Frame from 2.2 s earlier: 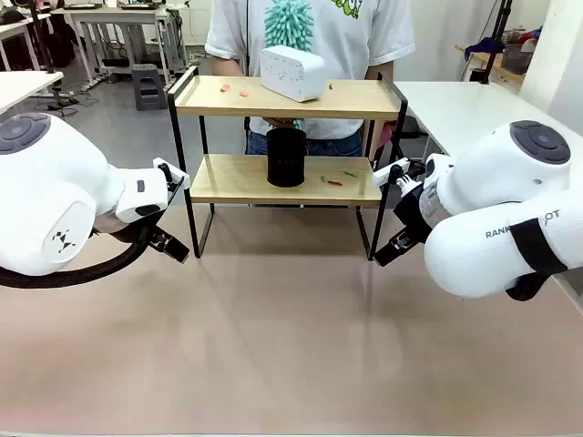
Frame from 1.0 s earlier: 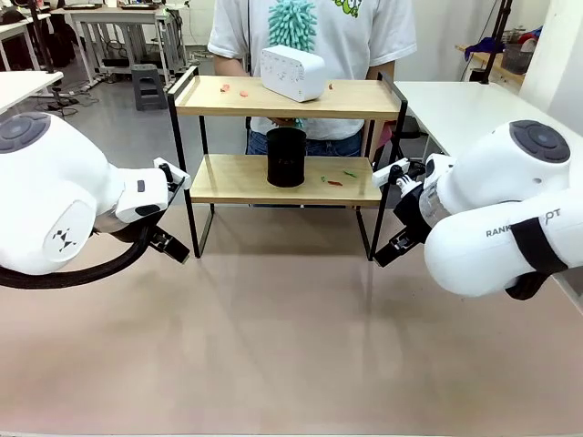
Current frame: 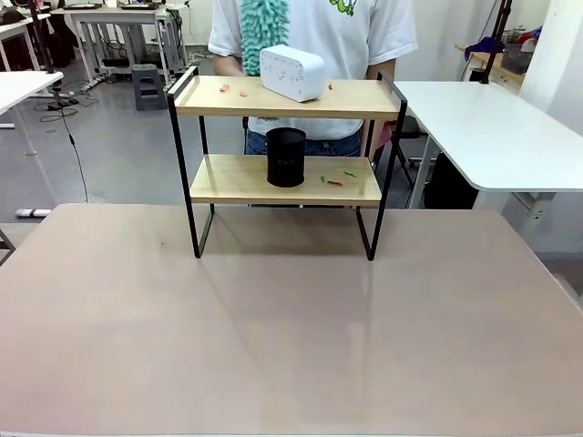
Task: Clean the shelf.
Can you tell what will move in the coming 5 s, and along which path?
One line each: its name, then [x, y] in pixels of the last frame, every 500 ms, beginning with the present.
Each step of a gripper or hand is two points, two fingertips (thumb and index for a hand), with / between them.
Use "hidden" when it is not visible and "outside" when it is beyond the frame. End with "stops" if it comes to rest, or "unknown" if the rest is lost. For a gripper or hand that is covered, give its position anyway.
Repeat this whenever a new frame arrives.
turquoise microfiber duster: [264, 27] [205, 55] [146, 106] [147, 106] [147, 106] [145, 106] [144, 106] [142, 106] [142, 109] [130, 110] [53, 152]
hand on the left: [266, 84]/[273, 94] [220, 76]/[225, 92] [177, 79]/[178, 103] [177, 79]/[178, 103] [177, 79]/[178, 103] [177, 79]/[177, 103] [176, 79]/[177, 103] [175, 78]/[176, 102] [175, 78]/[176, 103] [187, 128]/[184, 147] [206, 185]/[201, 197]
hand on the right: [363, 182]/[363, 198] [361, 182]/[362, 198] [360, 182]/[361, 198] [360, 182]/[361, 198] [360, 182]/[361, 198] [359, 182]/[360, 198] [359, 182]/[360, 198] [358, 182]/[359, 198] [358, 182]/[359, 198] [356, 183]/[357, 198] [343, 185]/[344, 200]
robot's left gripper: outside outside outside outside [42, 85]/[45, 131] [81, 94]/[87, 140] [76, 92]/[85, 142] [103, 118]/[104, 127] [104, 124]/[105, 133] [102, 132]/[103, 138] outside

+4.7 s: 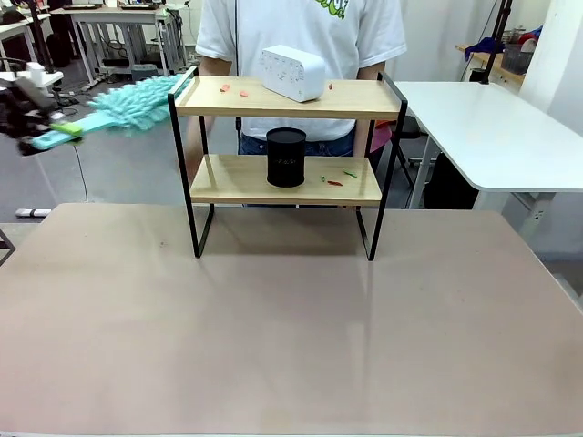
turquoise microfiber duster: [118, 110] [9, 180] [6, 203] [5, 217] [5, 217] [5, 221] [26, 241] [109, 259] [164, 261] [188, 229] [246, 197]
black cylindrical cup: [286, 157] [286, 157] [286, 157] [286, 156] [287, 154] [286, 111] [278, 19] [275, 12] [274, 21] [284, 15] [309, 11]
hand on the left: [200, 178]/[193, 190] [210, 189]/[206, 202] [212, 189]/[208, 202] [214, 189]/[211, 203] [219, 189]/[216, 204] [223, 188]/[221, 205] [220, 188]/[218, 204] [214, 188]/[210, 202] [213, 188]/[208, 202] [214, 188]/[210, 202] [228, 187]/[225, 202]
hand on the right: [353, 184]/[354, 199] [336, 186]/[337, 200] [332, 186]/[332, 200] [318, 172]/[324, 190] [292, 136]/[309, 163] [288, 87]/[297, 110] [286, 2]/[277, 14] [279, 1]/[272, 3] [280, 2]/[277, 7] [292, 0]/[284, 11] [319, 0]/[314, 8]
robot's left gripper: [79, 135]/[80, 141] outside outside outside outside outside outside [20, 324]/[19, 324] [55, 323]/[52, 323] [137, 275]/[133, 277] [219, 252]/[213, 254]

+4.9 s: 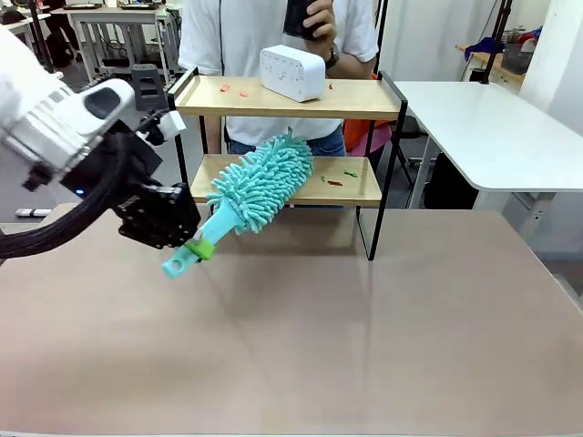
turquoise microfiber duster: [246, 199] [244, 186] [290, 194] [335, 202] [339, 195] [299, 178] [258, 177] [192, 231] [134, 216] [94, 229] [76, 241]
black cylindrical cup: [302, 12] [337, 6] [336, 4] [334, 3] [334, 2] [335, 3] [336, 4] [334, 3] [331, 3] [327, 10] [324, 15]
small green paper scrap: [322, 178] [322, 178] hidden hidden [405, 246] stops
long green paper scrap: [350, 174] [350, 174] hidden hidden hidden hidden [311, 178] stops
dark red paper scrap: [334, 183] [334, 183] hidden hidden [393, 255] stops
hand on the left: [225, 188]/[221, 202] [242, 187]/[240, 202] outside outside outside [251, 188]/[251, 204] [254, 188]/[253, 204] [254, 188]/[253, 204] [252, 188]/[250, 204] [250, 188]/[247, 205] [249, 189]/[245, 206]
hand on the right: [312, 0]/[307, 9] [346, 0]/[340, 3] [344, 0]/[336, 4] [341, 0]/[331, 5] [340, 0]/[331, 7] [341, 0]/[332, 9] [342, 0]/[332, 11] [340, 0]/[330, 9] [338, 0]/[328, 10] [335, 0]/[325, 12] [333, 0]/[322, 13]
robot's left gripper: [213, 256]/[207, 258] [228, 239]/[223, 241] [247, 241]/[241, 244] [308, 253]/[302, 255] [323, 243]/[317, 244] [278, 218]/[272, 221] [225, 218]/[219, 221] [100, 284]/[98, 286] outside outside outside

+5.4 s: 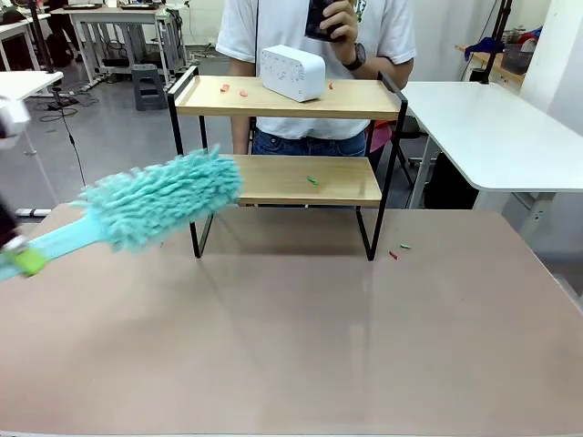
turquoise microfiber duster: [118, 213] [195, 186] [224, 187] [252, 189] [250, 208] [228, 229] [128, 198] [83, 189] [38, 181] [2, 175] [2, 176]
black cylindrical cup: [324, 14] [325, 12] [326, 12] [326, 12] [327, 12] [328, 12] [329, 11] [318, 44] [307, 77] [298, 108] [292, 128]
long green paper scrap: [312, 180] [312, 180] [320, 184] [328, 188] [353, 227] [377, 284] stops
hand on the right: [333, 0]/[323, 12] [334, 0]/[324, 10] [335, 0]/[325, 10] [335, 0]/[325, 10] [336, 0]/[326, 10] [337, 0]/[328, 11] [338, 0]/[329, 10] [323, 32]/[319, 45] [308, 63]/[309, 80] [296, 85]/[299, 98] [295, 65]/[285, 53]
robot's left gripper: [36, 274]/[33, 277] [149, 231]/[144, 233] [183, 217]/[178, 219] [212, 222]/[206, 223] [191, 258]/[188, 258] [134, 254]/[132, 254] outside outside outside outside outside

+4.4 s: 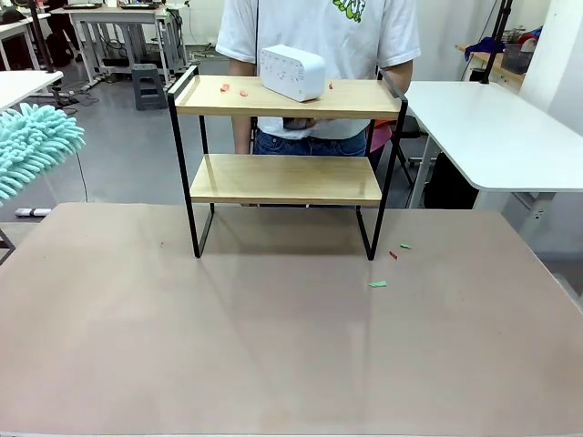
turquoise microfiber duster: [2, 175] [2, 176] [2, 177] [8, 167] [38, 112] [69, 57] [91, 48] [121, 42] [179, 58] [205, 71] [249, 77]
black cylindrical cup: [299, 104] [293, 124] [287, 144] stops
white power socket block: [292, 73] [292, 73] [292, 73] [289, 67] [281, 40] [272, 12] [270, 10] [277, 1] hidden hidden hidden
crumpled pink paper scrap: [225, 87] [225, 87] [225, 87] [225, 87] [225, 87] [225, 87] [225, 87] [225, 87] [225, 87] [239, 88] [278, 90]
small pink paper scrap: [243, 93] [243, 93] [243, 93] [243, 93] [243, 93] [243, 93] [243, 93] [243, 93] [243, 93] [243, 93] [274, 94]
hand on the left: [252, 189]/[251, 206] [250, 189]/[248, 206] [248, 189]/[246, 206] [242, 189]/[240, 205] [230, 188]/[228, 204] [219, 188]/[216, 202] [217, 188]/[213, 202] [219, 188]/[216, 203] [233, 189]/[233, 206] [245, 189]/[245, 206] [251, 189]/[250, 206]
hand on the right: [296, 88]/[302, 107] [295, 69]/[287, 62] [294, 50]/[273, 17] [294, 44]/[268, 53] [290, 25]/[264, 31] [286, 7]/[260, 9] [284, 7]/[259, 9] [299, 0]/[272, 0] [318, 0]/[290, 0] [336, 0]/[306, 0] [346, 0]/[314, 0]
robot's left gripper: outside outside outside outside outside [3, 82]/[2, 92] [38, 81]/[36, 90] [117, 78]/[111, 85] [171, 93]/[163, 97] [194, 105]/[186, 109] [255, 111]/[248, 115]

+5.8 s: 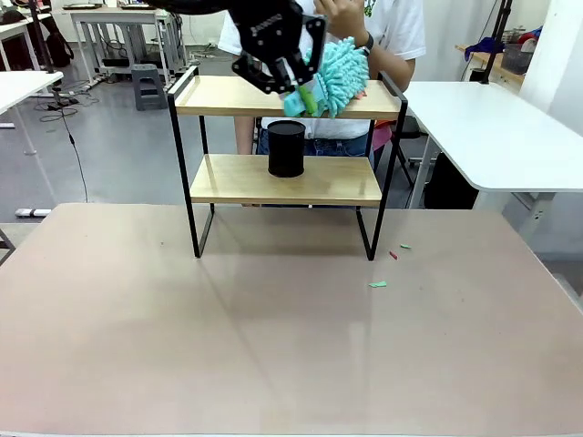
turquoise microfiber duster: [330, 80] [273, 139] [202, 117] [18, 29] [10, 65] [3, 93] [3, 96] [13, 49] [56, 35] [141, 117] [191, 166]
white power socket block: hidden hidden hidden hidden hidden [298, 39] [293, 61] [291, 70] stops
crumpled pink paper scrap: [360, 94] [321, 267] [312, 284] stops
small pink paper scrap: [357, 96] [340, 278] [350, 266] stops
thin red paper scrap: [363, 92] [323, 290] [363, 344] stops
hand on the right: [352, 0]/[321, 0] [352, 0]/[320, 0] [351, 0]/[319, 0] [350, 0]/[318, 0] [331, 9]/[304, 8] [314, 14]/[293, 14] [309, 9]/[295, 8] [337, 98]/[331, 104] [366, 188]/[366, 201] outside outside
robot's left gripper: [316, 111]/[308, 115] [184, 134]/[180, 137] [57, 111]/[59, 117] outside outside outside outside outside outside outside outside
robot's right gripper: outside outside outside outside outside outside outside outside [474, 92]/[487, 65] [478, 90]/[492, 63] [396, 115]/[404, 83]

